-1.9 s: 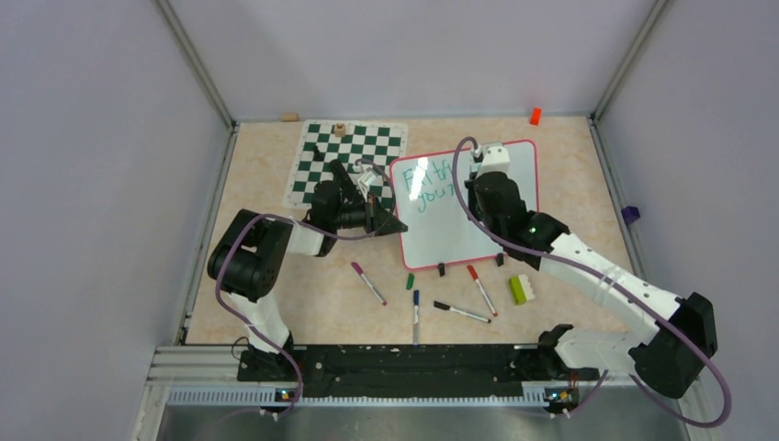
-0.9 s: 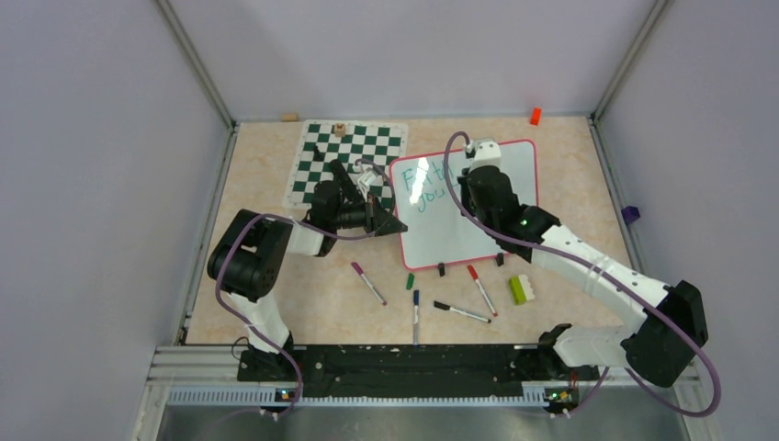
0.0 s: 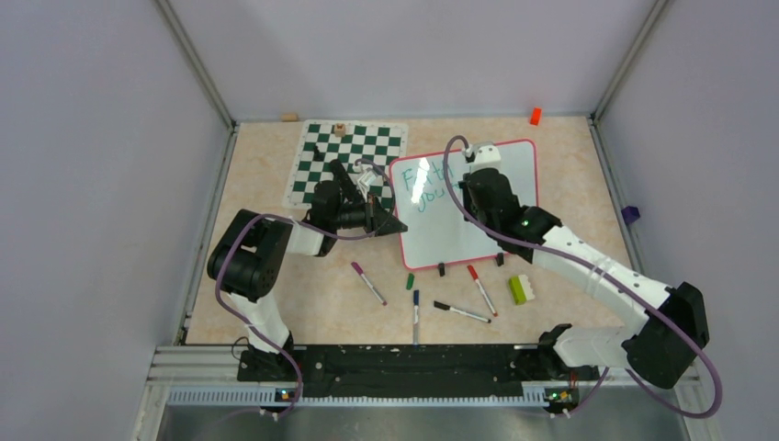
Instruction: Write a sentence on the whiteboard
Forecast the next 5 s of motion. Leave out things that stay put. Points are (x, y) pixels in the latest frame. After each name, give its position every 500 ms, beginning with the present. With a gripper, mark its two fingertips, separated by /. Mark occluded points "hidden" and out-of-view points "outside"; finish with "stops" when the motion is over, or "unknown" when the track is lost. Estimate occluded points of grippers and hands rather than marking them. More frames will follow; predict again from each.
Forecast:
green marker: (464, 188) (463, 188) (482, 179) (474, 181) (472, 181) (473, 180) (475, 179) (474, 176) (473, 177) (475, 182) (478, 180)
robot's right gripper: (468, 197)/(471, 197) (466, 199)/(469, 198) (481, 187)/(484, 187) (474, 192)/(477, 192) (472, 193)/(475, 193) (473, 193)/(476, 192) (476, 192)/(478, 192) (474, 189)/(477, 188) (469, 190)/(472, 190) (474, 199)/(476, 199) (480, 198)/(483, 197)

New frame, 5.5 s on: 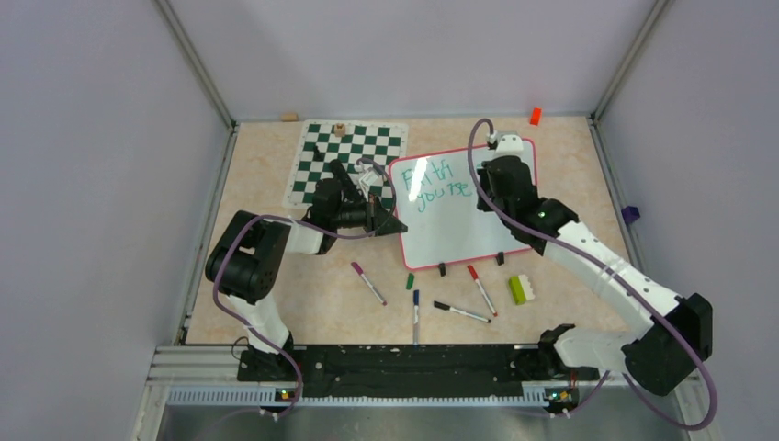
robot's right gripper: (482, 188)/(484, 188) (480, 187)/(482, 187) (486, 206)/(488, 206) (491, 186)/(494, 185) (492, 185)/(495, 185) (488, 182)/(491, 182) (490, 197)/(492, 197) (491, 199)/(493, 199) (488, 192)/(491, 192) stops

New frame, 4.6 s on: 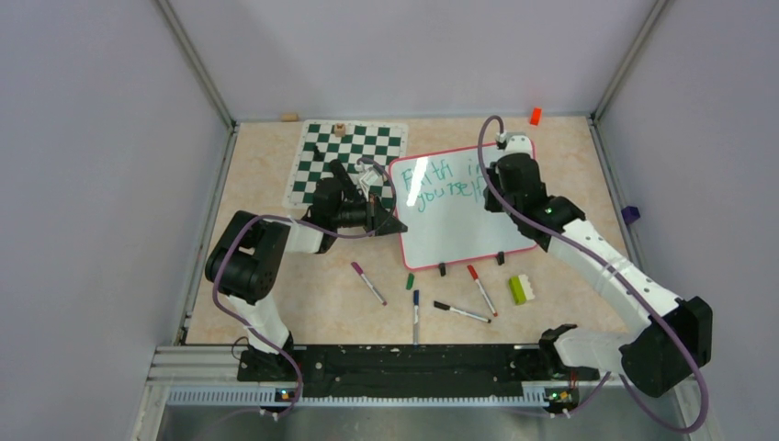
green marker: (489, 174) (497, 174) (502, 181) (505, 188) (472, 201) (439, 221) (430, 222) stops
robot's right gripper: (488, 191)/(491, 191) (494, 188)/(496, 188) (500, 184)/(503, 184) (499, 194)/(502, 194) (471, 207)/(473, 206) (438, 229)/(441, 228) (438, 231)/(441, 230) (436, 223)/(439, 222) (435, 225)/(438, 224) (439, 229)/(442, 228) (444, 231)/(447, 230)

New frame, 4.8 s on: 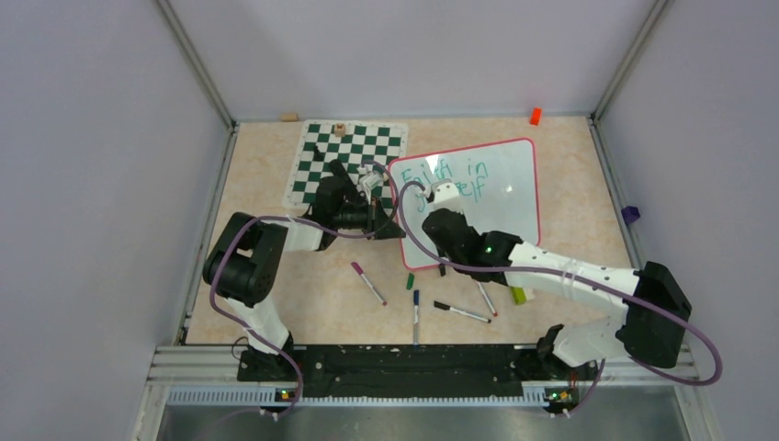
green marker: (428, 227) (430, 218) (432, 214) (434, 219) (437, 218) (442, 207) (439, 211) (434, 214) stops
robot's right gripper: (443, 232)/(446, 231) (444, 224)/(446, 223) (444, 220)/(446, 219) (448, 227)/(450, 226) (450, 225)/(453, 225) (453, 214)/(455, 213) (445, 219)/(448, 218) (439, 226)/(441, 225) (441, 224)/(444, 223) stops

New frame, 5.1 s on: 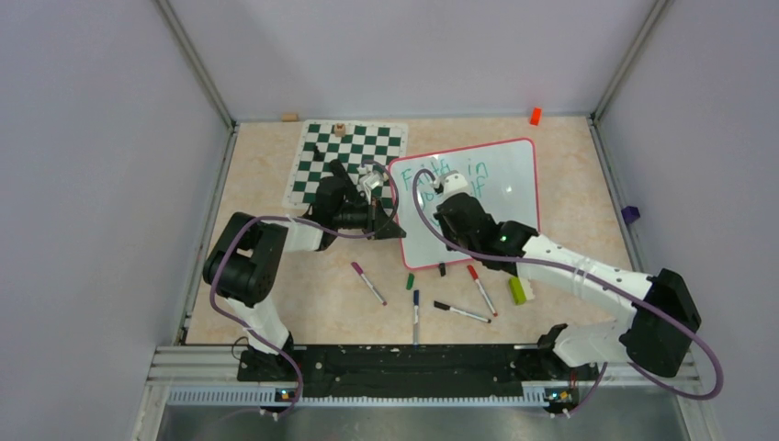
green marker: (438, 218) (447, 214) (449, 208) (449, 206) (449, 203) (449, 202) (451, 202) (454, 201) (456, 202) (452, 205) (454, 211)
robot's right gripper: (447, 229)/(449, 228) (450, 223)/(453, 222) (459, 216)/(462, 215) (461, 209)/(464, 208) (461, 208)/(463, 208) (460, 208)/(463, 208) (459, 209)/(461, 209) (462, 208)/(465, 207) (462, 209)/(464, 209) (460, 213)/(463, 212) (462, 221)/(464, 221)

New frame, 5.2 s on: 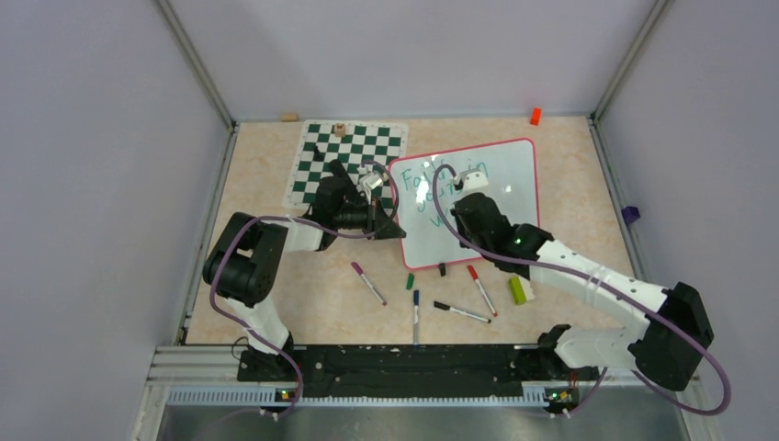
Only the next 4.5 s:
green marker: (455, 213) (461, 206) (460, 203) (461, 205) (463, 209) (459, 204) (459, 201) (461, 200) (465, 201) (466, 207)
robot's right gripper: (463, 225)/(465, 224) (467, 217)/(470, 217) (467, 214)/(470, 214) (468, 216)/(470, 216) (470, 223)/(473, 223) (468, 217)/(470, 216) (468, 213)/(470, 213) (469, 212)/(472, 211) (474, 212)/(476, 212) (476, 222)/(478, 221)

